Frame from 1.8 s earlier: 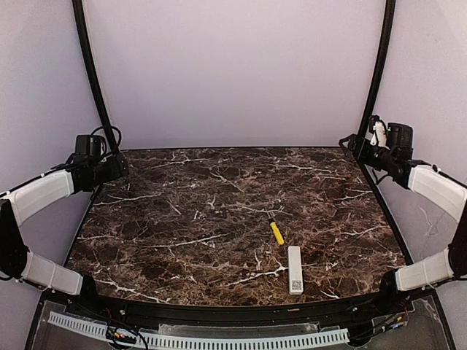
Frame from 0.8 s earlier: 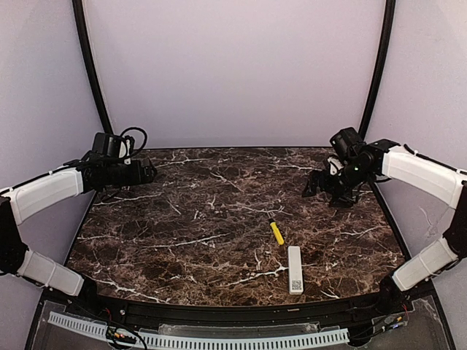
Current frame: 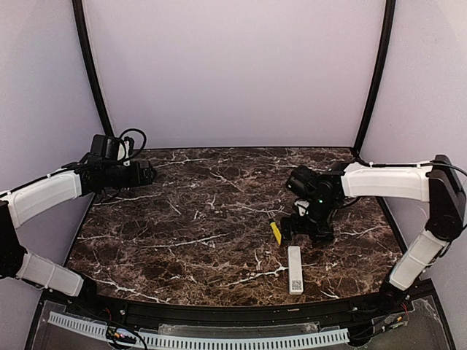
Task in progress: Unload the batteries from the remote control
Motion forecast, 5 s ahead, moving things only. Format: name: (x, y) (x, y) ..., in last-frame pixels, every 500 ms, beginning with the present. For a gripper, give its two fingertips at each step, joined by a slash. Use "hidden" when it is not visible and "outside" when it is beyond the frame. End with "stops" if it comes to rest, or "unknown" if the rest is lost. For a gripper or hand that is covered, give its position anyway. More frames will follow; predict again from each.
white remote control: (295, 270) (295, 270) (295, 270) (295, 270) (294, 259) (289, 227) (279, 199) (265, 182) (261, 175) (260, 172) (259, 171)
white battery cover: (294, 255) (294, 255) (294, 255) (294, 255) (294, 245) (290, 214) (284, 188) (276, 173) (274, 169) stops
robot's left gripper: (133, 178)/(156, 173) (133, 178)/(156, 173) (133, 178)/(156, 173) (132, 178)/(155, 174) (131, 178)/(155, 174) (135, 179)/(158, 175) (150, 172)/(171, 171) (178, 171)/(197, 173) (215, 174)/(229, 176) (237, 177)/(248, 178) (243, 177)/(252, 176)
robot's right gripper: (282, 245)/(312, 246) (283, 255)/(305, 255) (287, 258)/(304, 258) (287, 258)/(301, 258) (289, 257)/(300, 257) (287, 216)/(298, 217) (280, 185)/(290, 190) (272, 163)/(278, 173) (272, 165)/(276, 176) (268, 159)/(272, 171) (267, 161)/(270, 172)

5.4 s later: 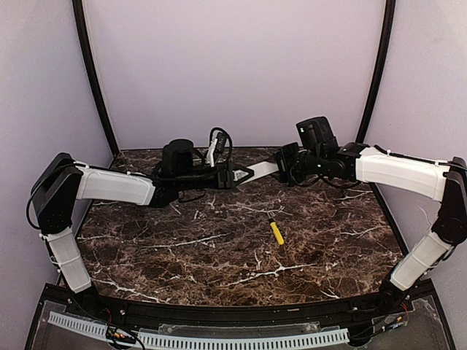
white remote control: (259, 171) (260, 171) (260, 172) (259, 175) (250, 182) (231, 184) (205, 193) (199, 199) (208, 196) (212, 193) (215, 190)
white battery cover: (273, 167) (274, 167) (274, 168) (273, 171) (264, 178) (245, 182) (220, 191) (214, 197) (224, 195) (229, 192) (231, 188)
robot's left gripper: (244, 175)/(253, 174) (249, 175)/(255, 174) (253, 174)/(256, 174) (252, 176)/(255, 176) (245, 183)/(248, 183) (225, 187)/(230, 187) (200, 190)/(205, 191) (198, 202)/(202, 202) (204, 200)/(206, 199) (204, 194)/(206, 193) (209, 193)/(210, 191)
robot's right gripper: (267, 161)/(270, 172) (267, 162)/(270, 173) (268, 163)/(271, 174) (266, 160)/(272, 177) (257, 152)/(276, 173) (263, 161)/(288, 167) (266, 172)/(292, 172) (258, 182)/(279, 178) (262, 182)/(274, 179) (262, 179)/(270, 178) (259, 173)/(261, 174)

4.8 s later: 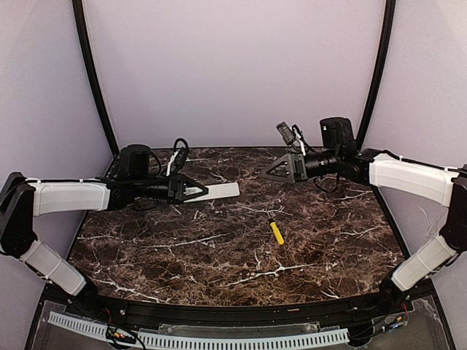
white remote control: (212, 192) (217, 188) (219, 183) (218, 184) (218, 184) (218, 186) (216, 186) (216, 187) (217, 191) stops
white battery cover: (228, 190) (235, 185) (236, 179) (235, 181) (235, 181) (234, 183) (233, 183) (233, 184) (234, 188) stops
robot's left gripper: (206, 193)/(207, 192) (212, 190)/(212, 188) (214, 185)/(214, 183) (214, 186)/(214, 184) (214, 187)/(213, 184) (214, 188)/(213, 187) (212, 188)/(212, 187) (212, 188)/(211, 187) (212, 193)/(211, 191) stops
robot's right gripper: (262, 174)/(266, 174) (252, 176)/(256, 181) (237, 181)/(242, 186) (232, 183)/(235, 187) (231, 183)/(232, 186) (231, 185)/(232, 187) (231, 185)/(231, 187) (231, 186)/(231, 188) (230, 187)/(231, 191) (230, 189)/(234, 194) (238, 184)/(245, 189)

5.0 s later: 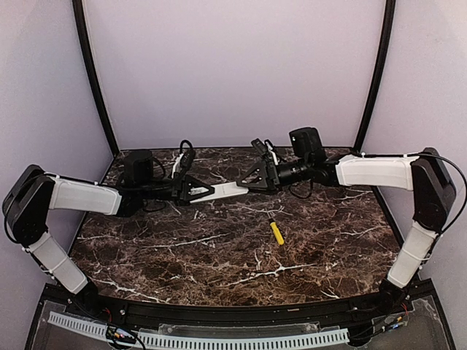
white battery cover: (236, 188) (238, 192) (238, 188) (238, 187) (238, 189) (240, 191) (242, 190) stops
robot's right gripper: (238, 184)/(245, 189) (239, 181)/(247, 186) (234, 187)/(246, 191) (234, 189)/(244, 191) (236, 189)/(242, 191) (238, 192)/(243, 193) (240, 192)/(247, 193) (243, 193)/(249, 194) stops

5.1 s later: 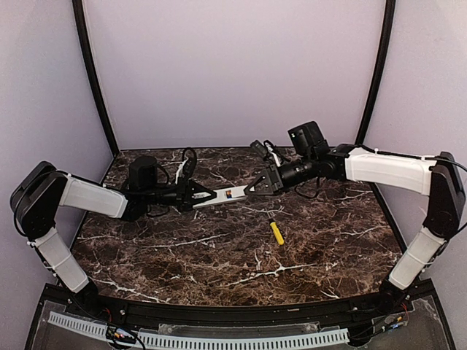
white remote control: (220, 197) (218, 205) (215, 216) (213, 224) (212, 230) (212, 234) (214, 239) (213, 241) stops
white battery cover: (243, 191) (272, 183) (305, 195) (312, 207) (315, 216) stops
robot's left gripper: (215, 199)/(216, 196) (213, 205)/(214, 203) (210, 218)/(211, 216) (208, 228)/(210, 226) (208, 231)/(210, 229) (208, 234)/(210, 232) (210, 240)/(212, 238) (204, 246)/(210, 242) (198, 244)/(211, 239) (185, 239)/(204, 237) (175, 232)/(197, 232)
robot's right gripper: (246, 192)/(246, 192) (273, 182)/(273, 182) (304, 197)/(304, 197) (319, 211)/(319, 210) (307, 222)/(315, 216) (289, 219)/(304, 212) (275, 222)/(288, 218) (269, 231)/(282, 226) (272, 237)/(283, 231) (278, 237)/(283, 234) (279, 234)/(282, 232)

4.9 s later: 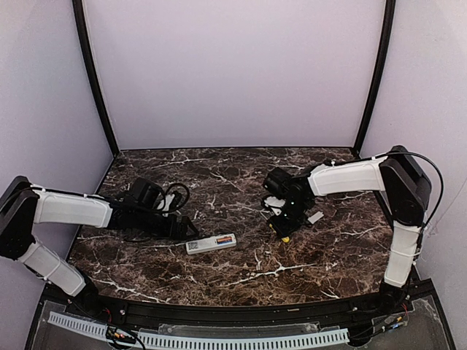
yellow-handled screwdriver: (276, 228) (267, 214) (256, 213) (245, 213) (237, 214) (234, 217) (231, 221) (232, 211) (233, 199) (239, 188) (241, 177)
robot's left gripper: (177, 235)/(198, 234) (176, 222)/(196, 224) (197, 207)/(208, 210) (218, 197)/(219, 197) (225, 194)/(224, 194) (222, 204)/(222, 204) (219, 204)/(219, 204) (216, 195)/(216, 194) (216, 185)/(216, 184) (224, 176)/(224, 176) (224, 168)/(224, 167)
robot's right gripper: (279, 236)/(283, 233) (270, 222)/(273, 219) (255, 219)/(257, 217) (244, 222)/(245, 220) (243, 225)/(243, 224) (242, 227)/(243, 221) (240, 212)/(250, 199) (241, 191)/(255, 174) (240, 173)/(252, 169) (248, 159)/(256, 171) (245, 166)/(249, 179)

